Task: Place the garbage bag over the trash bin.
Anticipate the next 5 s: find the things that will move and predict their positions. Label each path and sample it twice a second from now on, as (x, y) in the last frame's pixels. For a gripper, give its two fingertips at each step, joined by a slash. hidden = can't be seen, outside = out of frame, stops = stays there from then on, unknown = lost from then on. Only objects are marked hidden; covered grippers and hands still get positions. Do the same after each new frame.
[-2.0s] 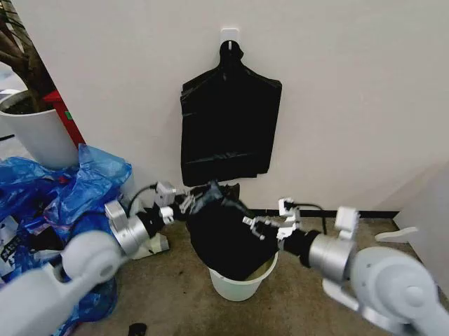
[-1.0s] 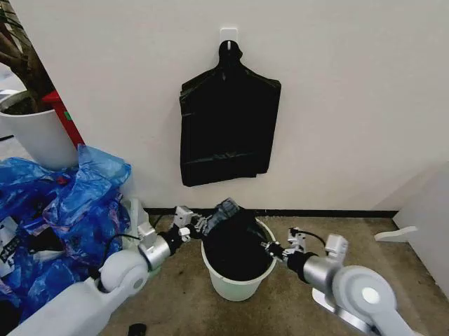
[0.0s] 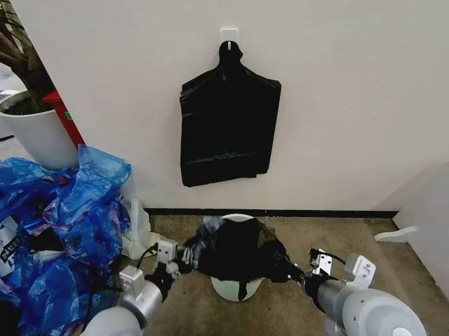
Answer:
black garbage bag: (237, 253) (238, 260) (239, 266) (242, 267) (245, 264) (240, 272) (241, 283) (240, 279) (240, 270) (240, 269) (240, 262)
robot's left gripper: (196, 235)/(196, 235) (193, 267)/(194, 267) (190, 262)/(190, 262) (190, 244)/(190, 244) (194, 244)/(194, 244) (196, 278)/(196, 278) (194, 286)/(194, 286) (188, 274)/(189, 274) (186, 253)/(186, 253) (185, 253)/(185, 253) (185, 240)/(185, 240)
robot's right gripper: (285, 265)/(285, 265) (283, 277)/(283, 277) (283, 280)/(283, 280) (287, 267)/(287, 267) (291, 257)/(291, 257) (285, 279)/(285, 279) (285, 297)/(285, 296) (289, 291)/(289, 291) (295, 272)/(294, 272) (297, 268)/(297, 268) (299, 266)/(299, 265)

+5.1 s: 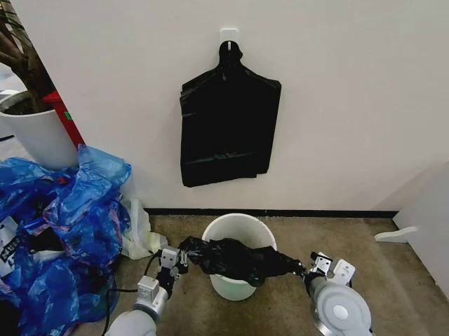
black garbage bag: (240, 260) (240, 262) (241, 261) (242, 260) (242, 260) (243, 261) (243, 262) (243, 270) (242, 275) (239, 265) (237, 259)
robot's left gripper: (185, 239)/(185, 239) (185, 238)/(185, 238) (187, 241)/(187, 241) (189, 238)/(189, 238) (189, 236)/(189, 236) (190, 235)/(190, 236) (191, 240)/(192, 240) (185, 244)/(185, 244) (185, 266)/(185, 266) (184, 245)/(184, 245) (184, 244)/(184, 244)
robot's right gripper: (299, 265)/(299, 264) (299, 256)/(299, 256) (300, 255)/(286, 247) (301, 285)/(277, 261) (297, 279)/(280, 260) (287, 275)/(281, 268) (280, 271)/(280, 271) (279, 296)/(279, 296) (274, 293)/(274, 293) (284, 277)/(284, 277) (285, 267)/(285, 267)

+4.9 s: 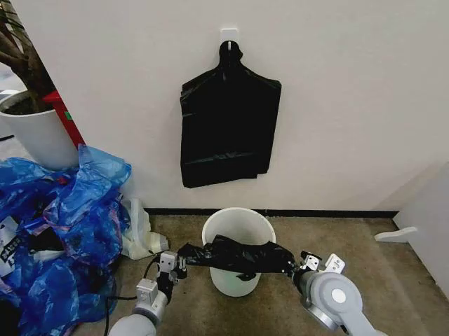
black garbage bag: (237, 258) (237, 265) (241, 269) (244, 270) (239, 270) (234, 274) (226, 279) (227, 272) (223, 266) (222, 266) (226, 268)
robot's left gripper: (184, 246)/(184, 246) (185, 246)/(185, 246) (170, 257)/(184, 259) (169, 264)/(195, 272) (160, 250)/(185, 259) (167, 254)/(184, 277) (185, 254)/(191, 286) (177, 235)/(184, 266) (157, 217)/(172, 236) (149, 212)/(166, 226) (174, 215)/(191, 231)
robot's right gripper: (284, 269)/(284, 269) (289, 273)/(283, 268) (298, 283)/(279, 269) (301, 293)/(275, 273) (301, 292)/(275, 272) (300, 293)/(275, 272) (301, 293)/(276, 272) (300, 293)/(276, 272) (299, 292)/(275, 271) (295, 276)/(272, 258) (256, 251)/(230, 254)

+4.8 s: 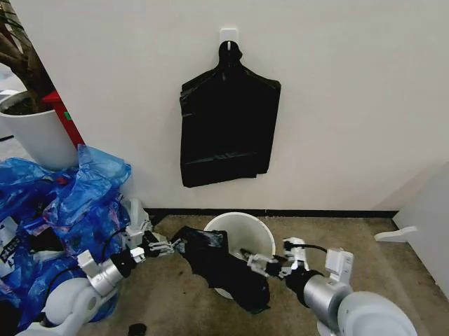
robot's left gripper: (167, 214)/(184, 229) (181, 213)/(197, 231) (180, 209)/(197, 226) (165, 204)/(182, 222) (156, 206)/(173, 224) (171, 207)/(186, 232) (168, 202)/(182, 226) (172, 217)/(178, 247) (166, 215)/(173, 235) (175, 235)/(177, 241) (184, 252)/(184, 252)
robot's right gripper: (270, 254)/(244, 249) (256, 237)/(231, 243) (247, 241)/(226, 243) (246, 244)/(238, 244) (239, 243)/(225, 245) (256, 255)/(230, 266) (263, 267)/(237, 281) (272, 284)/(245, 287) (266, 287)/(248, 289) (266, 285)/(262, 286) (275, 264)/(273, 264)

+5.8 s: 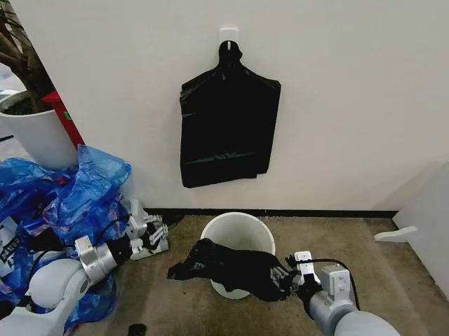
black garbage bag: (232, 270) (234, 271) (236, 272) (237, 273) (237, 273) (237, 273) (237, 273) (235, 269) (232, 260) (232, 248) (228, 242)
white trash bin: (238, 255) (238, 255) (238, 255) (238, 255) (238, 255) (238, 255) (238, 255) (237, 253) (239, 247) (246, 237) (250, 238)
robot's left gripper: (178, 211)/(181, 215) (157, 195)/(174, 204) (140, 204)/(166, 215) (131, 208)/(160, 218) (138, 208)/(167, 218) (130, 201)/(160, 209) (127, 194)/(157, 201) (129, 193)/(158, 200) (131, 193)/(160, 200) (139, 195)/(168, 203) (140, 198)/(169, 205)
robot's right gripper: (283, 259)/(268, 261) (303, 250)/(272, 252) (298, 204)/(269, 210) (280, 190)/(259, 195) (267, 193)/(247, 198) (260, 208)/(239, 211) (259, 220)/(238, 223) (258, 225)/(247, 226) (256, 225)/(256, 225) (271, 226)/(271, 226) (280, 238)/(279, 238)

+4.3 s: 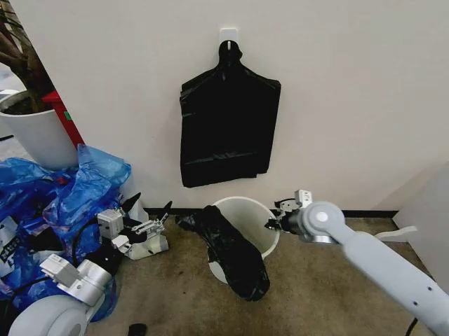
black garbage bag: (230, 251) (229, 244) (222, 247) (218, 252) (219, 255) (220, 257) (220, 257) (220, 257) (221, 255) (223, 253) (225, 250)
white trash bin: (242, 240) (248, 238) (248, 242) (247, 246) (248, 250) stops
robot's left gripper: (138, 195)/(167, 203) (138, 197)/(167, 204) (146, 199)/(174, 207) (142, 198)/(171, 207) (143, 198)/(172, 208) (135, 197)/(164, 206) (110, 210)/(138, 218) (121, 210)/(149, 218) (122, 208)/(149, 216) (129, 210)/(155, 219) (146, 211)/(170, 223)
robot's right gripper: (265, 224)/(265, 224) (279, 229)/(279, 229) (273, 248)/(273, 248) (273, 256)/(273, 256) (278, 257)/(272, 253) (304, 231)/(281, 224) (255, 217)/(226, 222) (236, 231)/(209, 236) (232, 236)/(219, 237) (228, 234)/(228, 234) (234, 227)/(234, 227)

